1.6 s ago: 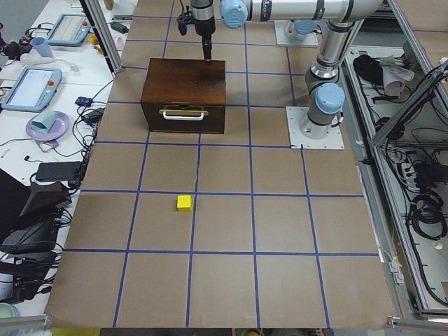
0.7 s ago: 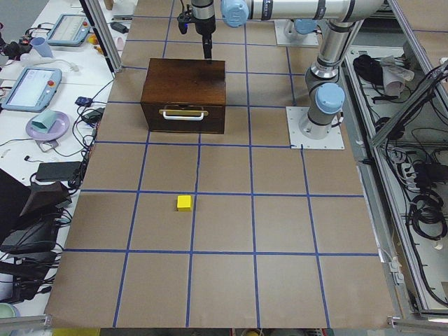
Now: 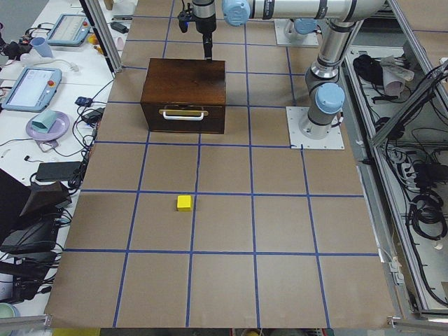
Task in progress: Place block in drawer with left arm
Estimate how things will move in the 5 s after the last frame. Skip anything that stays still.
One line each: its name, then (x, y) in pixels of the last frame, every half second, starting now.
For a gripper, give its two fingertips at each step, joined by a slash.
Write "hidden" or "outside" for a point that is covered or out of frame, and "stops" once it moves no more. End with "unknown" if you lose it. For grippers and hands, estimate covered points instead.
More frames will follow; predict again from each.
robot's left gripper: (210, 63)/(210, 49) (210, 64)/(209, 50) (205, 66)/(204, 51) (199, 71)/(197, 56) (193, 86)/(193, 69) (188, 115)/(190, 95) (180, 131)/(184, 110) (181, 136)/(185, 116) stops

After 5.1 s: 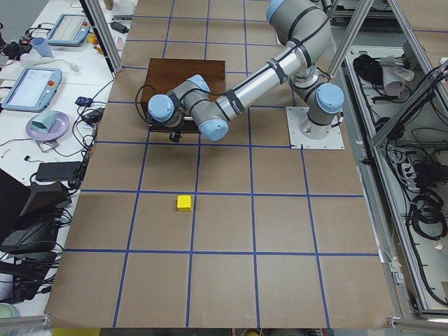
wooden drawer with white handle: (184, 102) (184, 103) (184, 105) (183, 107) (183, 109) (183, 111) (183, 113) (183, 114) (183, 116) stops
robot's left gripper: (180, 136)/(184, 117) (177, 136)/(182, 117) (177, 139)/(182, 120) (176, 143)/(181, 124) (174, 145)/(180, 127) (173, 147)/(179, 128) (172, 149)/(179, 130) (172, 151)/(179, 132) (169, 153)/(177, 134) (166, 154)/(174, 136) (164, 156)/(173, 138)

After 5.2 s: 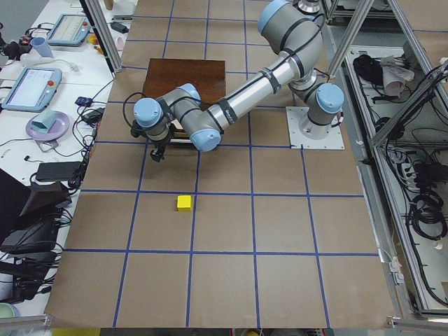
yellow block: (184, 203) (184, 203) (184, 203) (184, 203) (184, 203) (184, 203) (184, 203) (184, 203) (180, 195) (169, 167) (164, 118)
robot's left gripper: (163, 157)/(172, 139) (162, 161)/(172, 143) (160, 162)/(171, 144) (162, 169)/(172, 149) (167, 190)/(172, 169) (174, 203)/(176, 182) (179, 212)/(181, 192) (180, 213)/(181, 195) (177, 207)/(179, 195) (161, 169)/(164, 157) (158, 122)/(160, 111)

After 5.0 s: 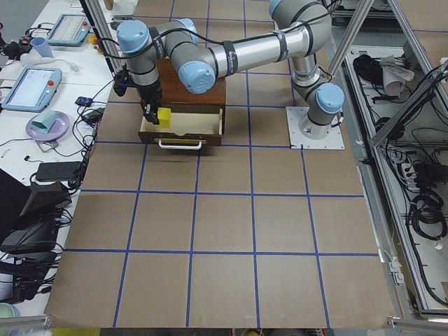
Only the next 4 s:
yellow block: (163, 118) (171, 117) (177, 119) (179, 124) stops
robot's left gripper: (157, 124)/(160, 113) (167, 117)/(170, 106) (172, 126)/(175, 115) (177, 129)/(179, 117) (174, 123)/(178, 105) (176, 95)/(179, 78) (185, 73)/(188, 58) (201, 66)/(203, 52) (206, 66)/(207, 52)

